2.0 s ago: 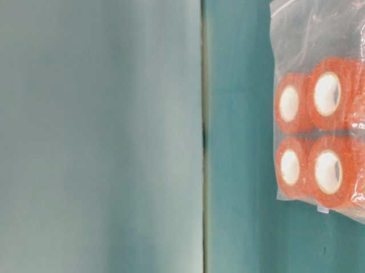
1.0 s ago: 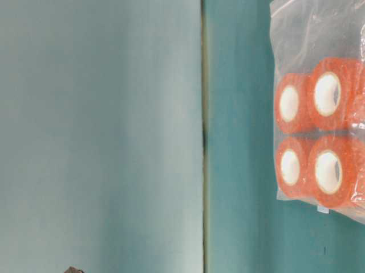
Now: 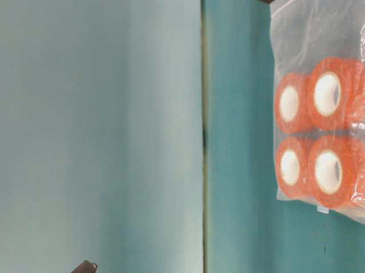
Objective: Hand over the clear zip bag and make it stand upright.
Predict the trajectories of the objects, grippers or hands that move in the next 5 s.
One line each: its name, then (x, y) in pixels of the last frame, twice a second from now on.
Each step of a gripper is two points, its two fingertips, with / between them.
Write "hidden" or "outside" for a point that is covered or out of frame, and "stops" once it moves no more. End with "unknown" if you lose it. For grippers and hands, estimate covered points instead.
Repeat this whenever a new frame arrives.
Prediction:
clear zip bag with orange tape rolls: (324, 107) (324, 107) (324, 107) (324, 107) (323, 107) (321, 106) (313, 106) (273, 106) (233, 105) (197, 106) (185, 112)
left gripper: (270, 2)/(279, 3) (278, 10)/(285, 10) (285, 18)/(290, 18) (292, 27)/(295, 25) (297, 27)/(298, 26) (300, 29)/(299, 28) (285, 41)/(282, 40) (231, 64)/(228, 62) (176, 86)/(174, 85) (138, 109)/(135, 107) (125, 120)/(123, 119)

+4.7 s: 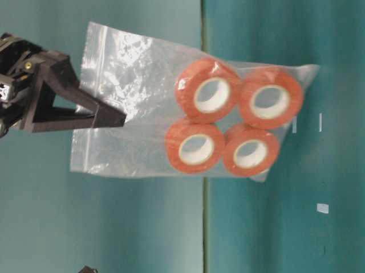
clear zip bag with orange tape rolls: (182, 107) (187, 116) (187, 114) (193, 114) (194, 115) (195, 117) stops
left gripper: (125, 120)/(123, 118) (125, 120)/(123, 119) (131, 115)/(129, 116) (140, 117)/(137, 117) (140, 117)/(137, 118) (140, 117)/(137, 118) (140, 117)/(137, 119) (139, 119)/(136, 121) (139, 121)/(136, 122) (140, 122)/(137, 123) (142, 121)/(139, 122)
right gripper: outside outside outside outside outside outside outside outside outside (226, 257)/(209, 241) (268, 211)/(245, 207)

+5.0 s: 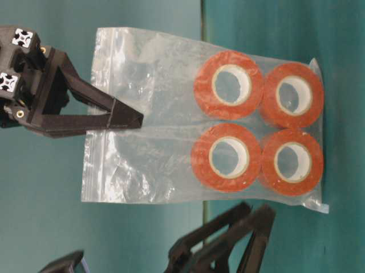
left gripper: (143, 121)/(139, 122) (143, 121)/(140, 122) (148, 117)/(145, 118) (148, 119)/(145, 120) (148, 120)/(145, 121) (150, 118)/(144, 119) (146, 106)/(131, 107) (117, 74)/(110, 73) (89, 41)/(89, 38) (73, 19)/(76, 17) (75, 16)/(78, 13)
right gripper: (270, 208)/(248, 205) (281, 155)/(256, 160) (295, 144)/(265, 155) (283, 142)/(264, 151) (276, 144)/(267, 150) stops

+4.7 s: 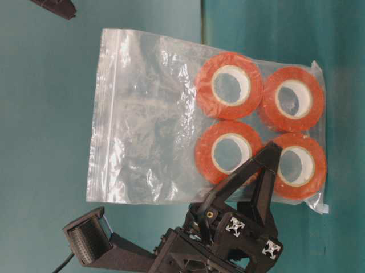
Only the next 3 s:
left gripper: (72, 17)/(75, 14) (76, 15)/(80, 12) (79, 13)/(83, 10) (83, 11)/(87, 8) (89, 9)/(92, 6) (88, 10)/(92, 7) (94, 11)/(98, 8)

